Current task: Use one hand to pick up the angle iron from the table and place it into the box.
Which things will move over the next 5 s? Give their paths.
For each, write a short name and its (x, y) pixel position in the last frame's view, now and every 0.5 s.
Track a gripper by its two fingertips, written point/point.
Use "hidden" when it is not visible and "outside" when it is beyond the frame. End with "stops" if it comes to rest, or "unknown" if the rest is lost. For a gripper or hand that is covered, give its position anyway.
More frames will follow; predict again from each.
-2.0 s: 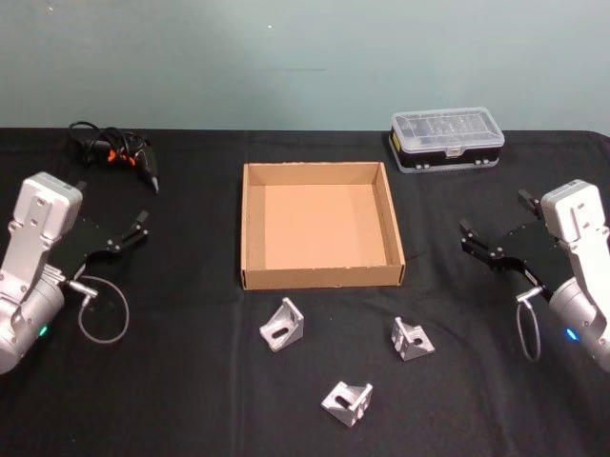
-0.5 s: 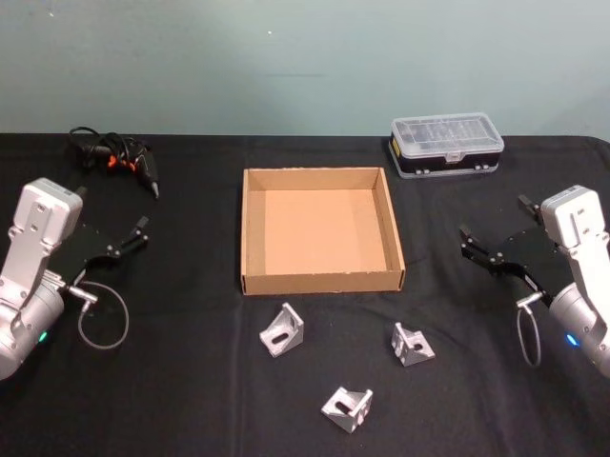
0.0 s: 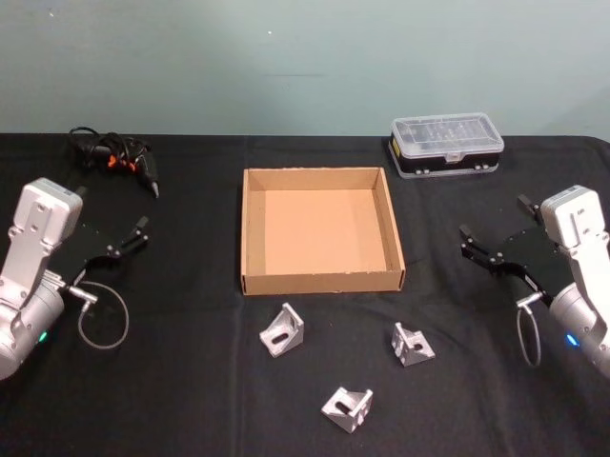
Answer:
silver angle bracket: (412, 343) (412, 343) (412, 343) (412, 343) (412, 343) (412, 343) (412, 343) (412, 343) (411, 341) (410, 336) (409, 303)
robot's right gripper: (466, 227)/(520, 198) (464, 220)/(519, 189) (458, 248)/(506, 213) (433, 310)/(474, 271) (406, 341)/(446, 302) (389, 351)/(430, 312) (387, 354)/(428, 316) (384, 357)/(423, 321) (392, 351)/(415, 331) (402, 345)/(408, 339) (406, 320)/(412, 315)

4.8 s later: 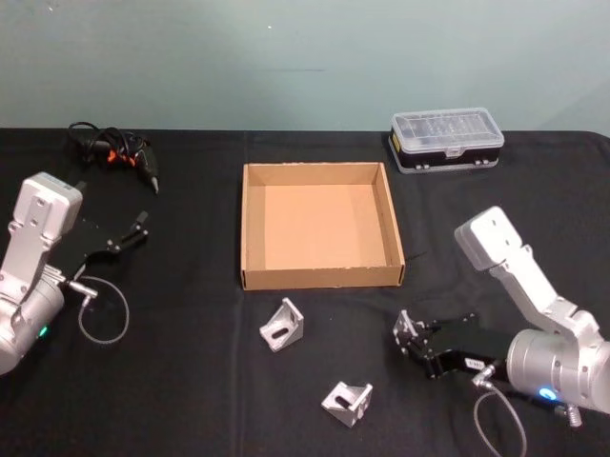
silver angle bracket: (411, 332) (407, 259) (386, 233) (361, 218) (358, 220) (348, 231) stops
robot's right gripper: (404, 339)/(411, 333) (404, 270)/(411, 265) (364, 217)/(371, 211) (347, 215)/(354, 209) (346, 224)/(353, 218) (346, 229)/(355, 223) (338, 231)/(365, 211) (340, 222)/(385, 192) (364, 224)/(410, 191) (386, 256)/(423, 207) (407, 335)/(410, 261)

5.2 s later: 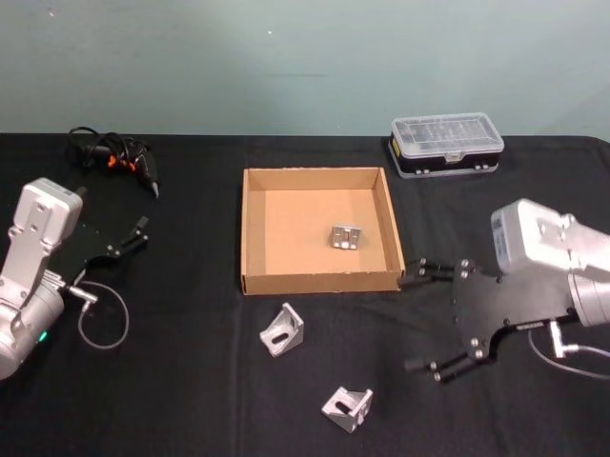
silver angle bracket: (348, 406) (348, 406) (348, 406) (348, 406) (348, 406) (348, 406) (348, 405) (347, 402) (345, 386) (333, 291) (318, 264)
robot's right gripper: (412, 355)/(406, 278) (414, 408)/(387, 331) (399, 426)/(368, 352) (387, 434)/(354, 363) (378, 438)/(345, 369) (373, 438)/(342, 370) (363, 425)/(342, 376) (357, 408)/(350, 390) (353, 394)/(351, 388) (334, 302)/(334, 296) (322, 222)/(324, 217)

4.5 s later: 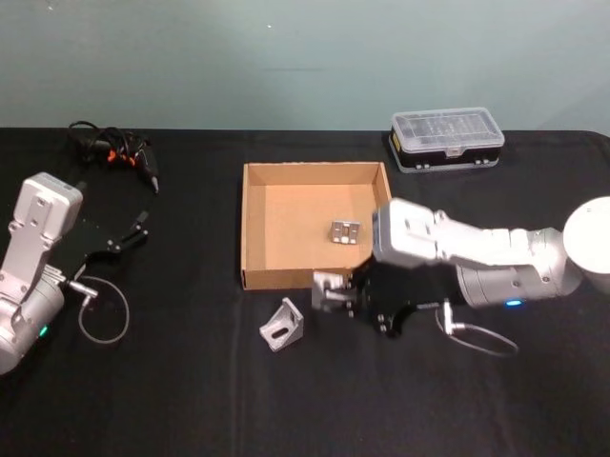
silver angle bracket: (333, 291) (318, 264) (303, 236) (293, 226) (292, 239) (290, 251) stops
robot's right gripper: (334, 302)/(334, 296) (322, 222)/(324, 217) (298, 211)/(301, 207) (290, 231)/(292, 227) (288, 238)/(292, 233) (282, 242)/(301, 219) (288, 228)/(326, 190) (310, 249)/(350, 205) (294, 300)/(333, 252) (280, 316)/(320, 273) (273, 326)/(314, 285)

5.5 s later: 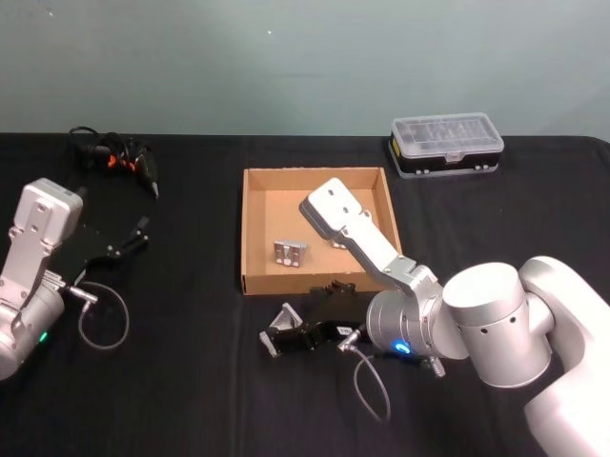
silver angle bracket: (283, 328) (283, 328) (284, 328) (285, 322) (312, 259) (336, 192) (310, 186) (299, 193) (302, 213) (311, 218) (310, 220)
robot's right gripper: (273, 331)/(314, 291) (277, 325)/(306, 298) (287, 316)/(296, 308) (292, 307)/(296, 304) (327, 241)/(331, 238) (355, 175)/(360, 173) (318, 171)/(322, 168) (308, 178)/(312, 175) (310, 197)/(314, 194) (314, 204)/(321, 200) (308, 199)/(334, 183)

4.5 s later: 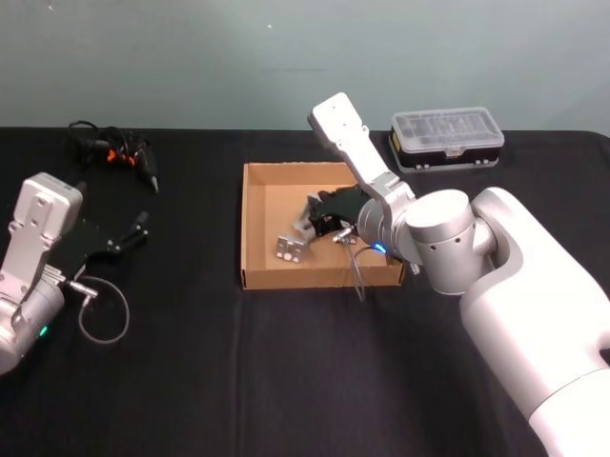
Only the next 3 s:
robot's right gripper: (314, 204)/(321, 200) (308, 199)/(334, 183) (309, 186)/(357, 156) (340, 181)/(390, 142) (368, 203)/(419, 161) stops

